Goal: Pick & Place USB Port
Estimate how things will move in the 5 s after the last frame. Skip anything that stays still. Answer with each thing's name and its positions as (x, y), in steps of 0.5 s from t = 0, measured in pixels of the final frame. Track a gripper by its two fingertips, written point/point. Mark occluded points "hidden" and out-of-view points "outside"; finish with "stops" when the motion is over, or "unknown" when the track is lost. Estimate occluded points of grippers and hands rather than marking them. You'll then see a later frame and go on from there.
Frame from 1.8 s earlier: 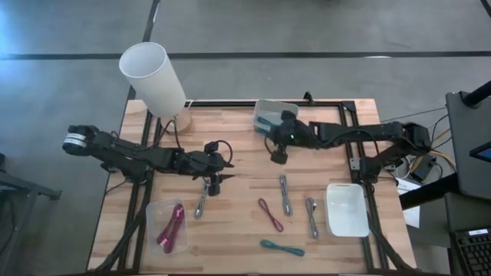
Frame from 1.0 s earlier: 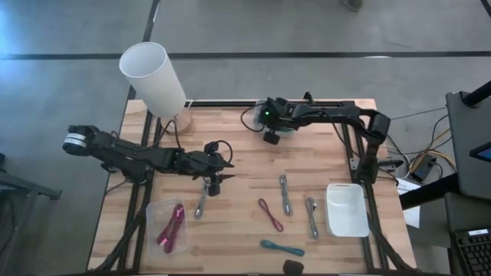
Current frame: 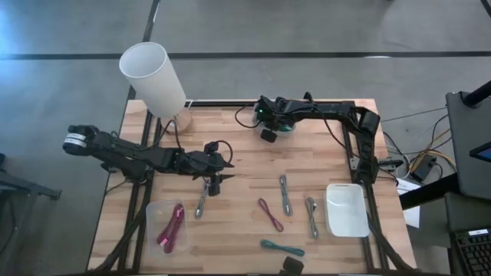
grey USB cable: (285, 195) (285, 195) (285, 195) (285, 195) (285, 195) (285, 195) (285, 195) (285, 195) (296, 197) (324, 200) (340, 203)
robot's right gripper: (270, 123)/(271, 120) (270, 131)/(272, 125) (279, 162)/(282, 155) (283, 201)/(285, 194) (283, 220)/(284, 213) (280, 205)/(283, 199) (284, 196)/(288, 191) (287, 195)/(287, 194) (294, 198)/(294, 198) (327, 204)/(327, 204) (350, 213)/(350, 213)

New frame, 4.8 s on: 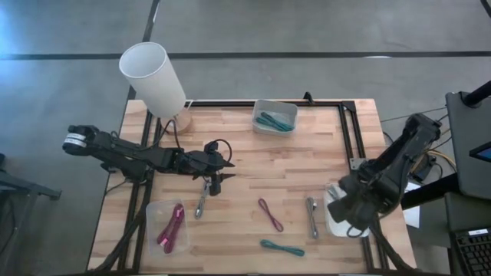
grey USB cable: (312, 217) (312, 217) (312, 217) (312, 217) (312, 217) (312, 217) (312, 217) (312, 217) (311, 214) (308, 205) (316, 202)
robot's right gripper: (344, 208)/(345, 207) (349, 208)/(349, 207) (342, 210)/(343, 209) (339, 216)/(344, 213) (324, 203)/(329, 200) (308, 208)/(314, 204) (307, 216)/(313, 212) (308, 209)/(313, 205) (308, 208)/(309, 208) (292, 206)/(293, 205) (306, 192)/(307, 192)

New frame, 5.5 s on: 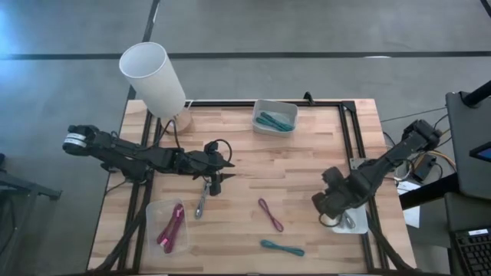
grey USB cable: (203, 199) (203, 199) (203, 199) (203, 199) (203, 199) (203, 199) (203, 199) (203, 199) (202, 198) (202, 195) (221, 187)
robot's left gripper: (234, 165)/(235, 174) (234, 165)/(235, 174) (234, 165)/(235, 173) (234, 165)/(235, 173) (234, 165)/(235, 173) (234, 166)/(235, 174) (212, 170)/(214, 177) (204, 173)/(208, 178) (205, 178)/(209, 184) (209, 180)/(210, 180) (243, 172)/(243, 173)
robot's right gripper: (331, 195)/(332, 195) (346, 199)/(347, 199) (342, 202)/(343, 201) (342, 201)/(346, 199) (336, 202)/(341, 200) (311, 187)/(315, 184) (300, 186)/(303, 183) (297, 184)/(300, 181) (301, 175)/(304, 172) (275, 186)/(276, 182) (267, 181)/(268, 177)

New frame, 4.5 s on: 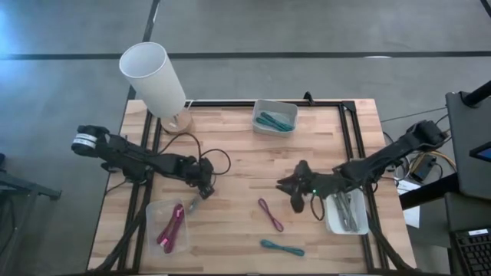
grey USB cable: (200, 195) (219, 188) (239, 180) (244, 181) (245, 182) (245, 182) (246, 182) (250, 181) (267, 183) (307, 189) (332, 201)
robot's left gripper: (208, 179)/(209, 181) (242, 173)/(242, 173) (252, 168)/(252, 168) (255, 171)/(255, 171) stops
robot's right gripper: (276, 186)/(277, 182) (267, 181)/(269, 177) (254, 183)/(255, 179) (248, 178)/(249, 174) (248, 182)/(249, 177) (249, 182)/(249, 177) (246, 180)/(247, 176) (247, 179)/(248, 178) (257, 182)/(257, 181) (305, 192)/(305, 191) (334, 192)/(335, 192)

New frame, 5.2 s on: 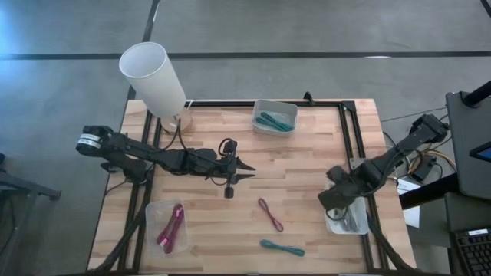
magenta USB cable: (271, 215) (271, 215) (271, 215) (271, 215) (271, 215) (271, 215) (271, 215) (271, 215) (259, 204) (244, 191) (229, 177)
robot's left gripper: (255, 170)/(255, 174) (255, 169)/(255, 174) (255, 169)/(255, 174) (255, 169)/(255, 174) (252, 175)/(251, 179) (257, 191)/(256, 197) (272, 202)/(268, 211) (269, 207)/(265, 213) (267, 208)/(267, 209) (258, 185)/(258, 185) (227, 173)/(227, 173)
robot's right gripper: (332, 199)/(333, 198) (332, 204)/(332, 204) (332, 202)/(334, 201) (328, 206)/(332, 204) (312, 196)/(315, 193) (309, 188)/(311, 186) (309, 189)/(311, 186) (309, 189)/(311, 186) (309, 187)/(310, 186) (305, 182)/(307, 180) (295, 178)/(296, 176)

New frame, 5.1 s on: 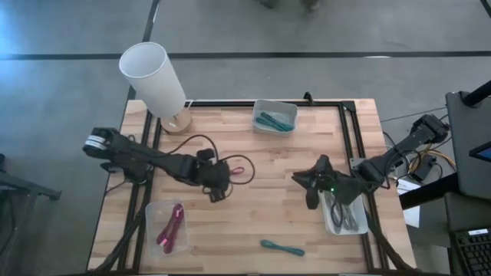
magenta USB cable: (226, 175) (187, 197) (172, 217) (164, 233) (162, 235) stops
robot's left gripper: (223, 174)/(223, 174) (186, 182)/(186, 183) (162, 211)/(162, 211) (154, 232)/(154, 233) (155, 223)/(158, 224) (159, 227)/(163, 230) (171, 221)/(173, 225) (193, 192)/(195, 196) (199, 178)/(200, 182) (204, 171)/(204, 176) (205, 172)/(205, 176)
robot's right gripper: (292, 177)/(293, 174) (289, 165)/(291, 162) (289, 164)/(290, 161) (287, 162)/(289, 159) (281, 171)/(283, 168) (281, 170)/(282, 168) (279, 186)/(280, 183) (273, 211)/(273, 208) (287, 236)/(288, 232) (291, 250)/(292, 245) (290, 253)/(291, 249)

